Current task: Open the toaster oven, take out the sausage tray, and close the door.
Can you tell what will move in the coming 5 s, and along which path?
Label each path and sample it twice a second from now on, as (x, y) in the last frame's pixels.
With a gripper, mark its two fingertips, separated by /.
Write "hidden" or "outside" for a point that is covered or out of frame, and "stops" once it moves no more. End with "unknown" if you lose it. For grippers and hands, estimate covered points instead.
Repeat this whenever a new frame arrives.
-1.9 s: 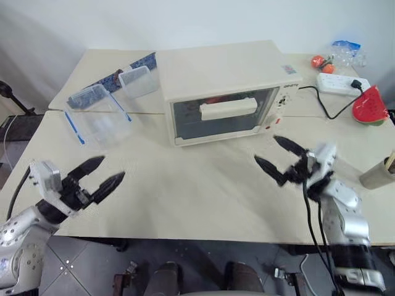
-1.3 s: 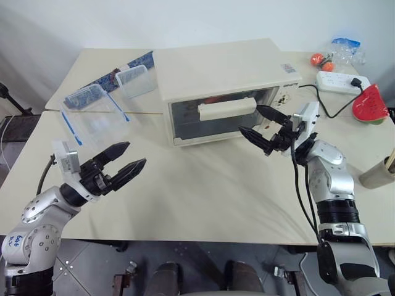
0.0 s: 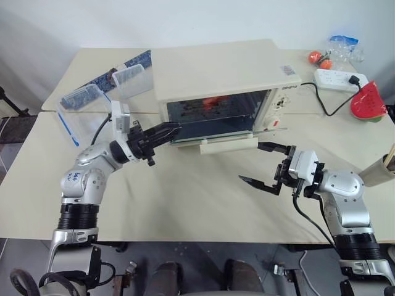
cream toaster oven: (222, 91) (224, 92) (227, 93) (223, 92) (217, 91) (214, 91) (215, 90) (210, 90) (211, 90) (215, 91) (218, 91)
glass oven door with cream handle: (225, 139) (225, 150) (225, 163) (222, 163) (218, 163) (217, 164) (217, 165) (215, 165) (215, 165) (217, 164) (219, 163)
ridged metal tray: (214, 102) (215, 103) (217, 103) (214, 102) (209, 102) (207, 102) (207, 104) (204, 109) (205, 118) (211, 131) (219, 137)
red sausage: (216, 99) (218, 99) (221, 99) (217, 99) (212, 99) (210, 99) (210, 101) (217, 106) (227, 120) (235, 133) (244, 140)
left gripper: (180, 124)/(181, 128) (188, 142)/(188, 145) (196, 165)/(197, 166) (181, 157)/(184, 166) (137, 152)/(151, 174) (141, 149)/(157, 169) (149, 145)/(164, 165) (159, 128)/(175, 149) (157, 127)/(173, 146) (148, 132)/(164, 149) (153, 145)/(166, 155)
right gripper: (254, 145)/(238, 176) (265, 164)/(248, 193) (278, 187)/(259, 215) (260, 134)/(239, 162) (226, 104)/(215, 128) (215, 109)/(212, 121) (214, 111)/(214, 117) (212, 118)/(213, 121) (216, 133)/(217, 136) (223, 146)/(225, 149) (232, 153)/(233, 156)

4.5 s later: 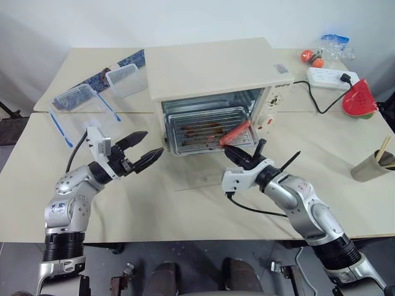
glass oven door with cream handle: (217, 164) (219, 163) (220, 163) (220, 163) (221, 163) (221, 163) (219, 163) (218, 163) (218, 163) (218, 144) (218, 125)
ridged metal tray: (211, 131) (219, 137) (219, 146) (212, 155) (212, 160) (193, 168) (151, 180) (119, 181) (94, 176) (100, 179) (107, 182)
red sausage: (235, 133) (244, 140) (245, 146) (239, 152) (238, 156) (208, 154) (162, 157) (128, 157) (102, 150) (107, 155) (113, 159)
left gripper: (148, 132)/(164, 149) (153, 145)/(166, 155) (175, 151)/(180, 156) (192, 156)/(191, 160) (191, 161)/(190, 166) (169, 171)/(168, 175) (130, 187)/(129, 191) (102, 193)/(102, 197) (80, 193)/(81, 197) (86, 194)/(87, 198) (92, 195)/(92, 199)
right gripper: (223, 146)/(225, 149) (232, 153)/(233, 156) (234, 160)/(235, 164) (229, 168)/(231, 171) (230, 171)/(232, 175) (233, 163)/(232, 184) (261, 161)/(256, 179) (262, 173)/(260, 180) (253, 184)/(253, 186) (253, 165)/(253, 167) (252, 147)/(252, 149)

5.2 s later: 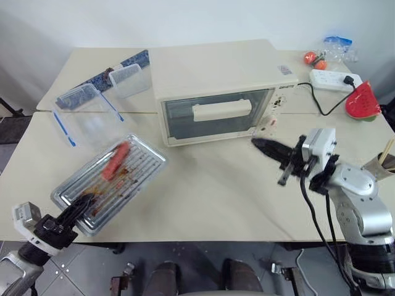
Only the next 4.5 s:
cream toaster oven: (219, 92) (238, 89) (234, 88) (229, 88) (233, 89) (234, 89) (227, 88) (225, 88) stops
glass oven door with cream handle: (218, 117) (231, 113) (227, 112) (223, 112) (227, 112) (228, 112) (222, 112) (220, 112) stops
ridged metal tray: (109, 184) (164, 174) (177, 178) (200, 189) (223, 191) (227, 188) (214, 185) (211, 184) stops
red sausage: (115, 161) (187, 164) (206, 174) (228, 194) (248, 206) (252, 204) (239, 201) (235, 200) stops
left gripper: (94, 195)/(94, 199) (152, 184)/(150, 187) (165, 188)/(163, 191) (181, 194)/(179, 197) (199, 193)/(197, 195) (204, 188)/(201, 190) (194, 184)/(191, 186) (165, 180)/(166, 190) (132, 176)/(138, 195) (96, 172)/(107, 199)
right gripper: (252, 139)/(252, 141) (262, 174)/(253, 200) (271, 181)/(257, 213) (278, 191)/(264, 223) (283, 200)/(268, 233) (286, 202)/(270, 234) (277, 204)/(261, 236) (279, 200)/(266, 232) (284, 193)/(274, 227) (291, 189)/(284, 225)

